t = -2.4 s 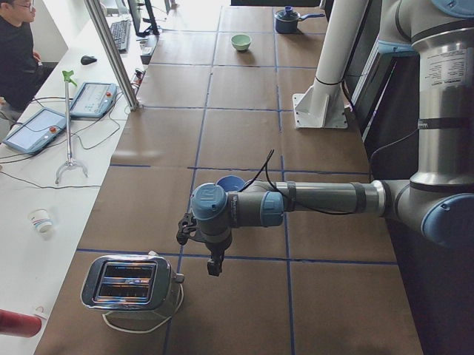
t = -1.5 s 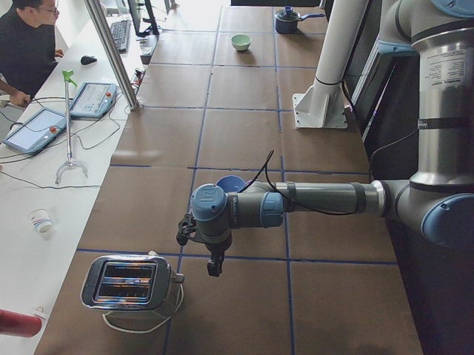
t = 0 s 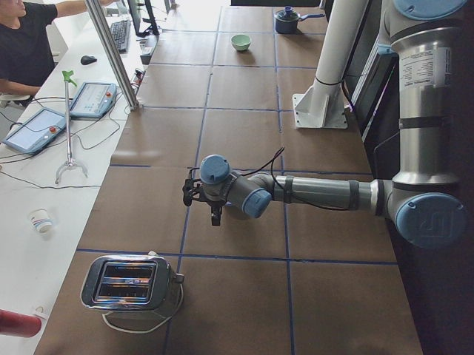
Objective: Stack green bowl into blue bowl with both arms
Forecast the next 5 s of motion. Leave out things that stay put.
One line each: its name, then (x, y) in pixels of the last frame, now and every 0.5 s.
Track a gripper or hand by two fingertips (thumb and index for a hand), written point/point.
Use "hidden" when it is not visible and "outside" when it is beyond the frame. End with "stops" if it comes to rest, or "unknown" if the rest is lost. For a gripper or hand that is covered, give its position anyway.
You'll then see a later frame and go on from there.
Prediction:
blue bowl: (231, 186) (231, 187) (231, 187) (231, 188) (227, 151) (222, 111) (228, 107) (233, 105) stops
hand on the right: (111, 2)/(118, 0) (88, 7)/(94, 5) (65, 12)/(71, 11) (43, 17)/(47, 16) outside outside outside outside outside outside outside
robot's left gripper: (217, 221)/(219, 199) (227, 210)/(226, 190) (233, 212)/(233, 195) (234, 204)/(234, 203) (225, 168)/(225, 167) (228, 119)/(228, 118) (236, 111)/(236, 110) (237, 114)/(235, 108) (227, 108)/(222, 93) (228, 111)/(224, 95) (228, 126)/(226, 109)
robot's right gripper: (238, 0)/outside (237, 0)/outside (237, 0)/outside (237, 0)/outside (237, 0)/outside (237, 0)/outside (237, 0)/outside (237, 0)/outside (237, 8)/(238, 4) (238, 24)/(239, 21) (240, 39)/(242, 34)

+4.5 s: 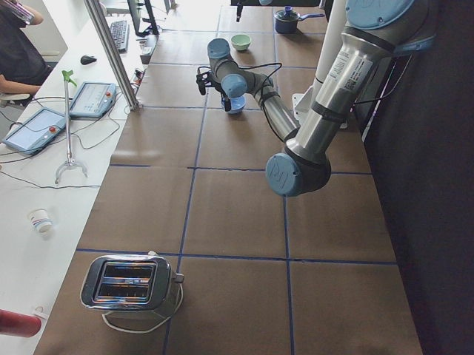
green bowl: (241, 42) (241, 42) (240, 42) (231, 46) (222, 50) (218, 57) (226, 77) (233, 92) (233, 95) stops
hand on the left: (39, 88)/(43, 90) (40, 88)/(43, 90) (40, 87)/(44, 90) (39, 88)/(43, 90) (39, 88)/(43, 91) (37, 90)/(40, 92) (33, 93)/(32, 98) (29, 97)/(26, 104) (27, 102)/(25, 108) (25, 106)/(24, 112) (30, 101)/(28, 107)
hand on the right: outside outside (50, 19)/(57, 17) (70, 13)/(77, 11) (90, 6)/(97, 5) (99, 8)/(106, 6) (74, 37)/(80, 34) (55, 57)/(61, 54) (58, 56)/(63, 55) stops
robot's left gripper: (228, 111)/(224, 95) (228, 125)/(226, 109) (225, 135)/(223, 118) (225, 137)/(223, 121) (224, 141)/(222, 124) (221, 150)/(219, 134) (212, 165)/(213, 149) (202, 184)/(206, 166) (202, 187)/(205, 169) (200, 193)/(204, 175) (193, 211)/(199, 190)
robot's right gripper: (238, 24)/(239, 20) (240, 38)/(242, 34) (241, 41)/(242, 38) (239, 41)/(239, 40) (224, 44)/(224, 44) (217, 56)/(217, 56) (225, 79)/(225, 79) (234, 90)/(234, 90) (235, 88)/(236, 87) (226, 80)/(229, 76) (217, 54)/(217, 47)

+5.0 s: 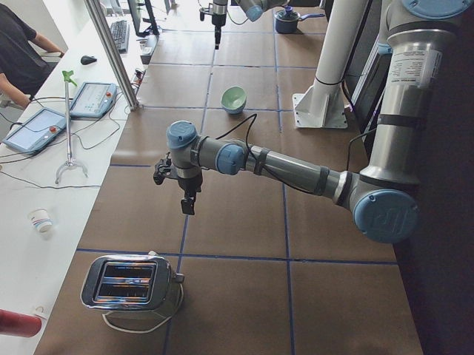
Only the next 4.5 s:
robot's left gripper: (192, 213)/(198, 193) (191, 243)/(198, 219) (197, 250)/(203, 225) (201, 254)/(206, 229) (202, 255)/(207, 229) (202, 256)/(207, 230) (204, 258)/(209, 232) (205, 263)/(209, 236) (209, 267)/(213, 240) (211, 268)/(214, 242)
robot's right gripper: (217, 51)/(217, 44) (218, 21)/(216, 15) (230, 3)/outside (239, 5)/(237, 1) stops

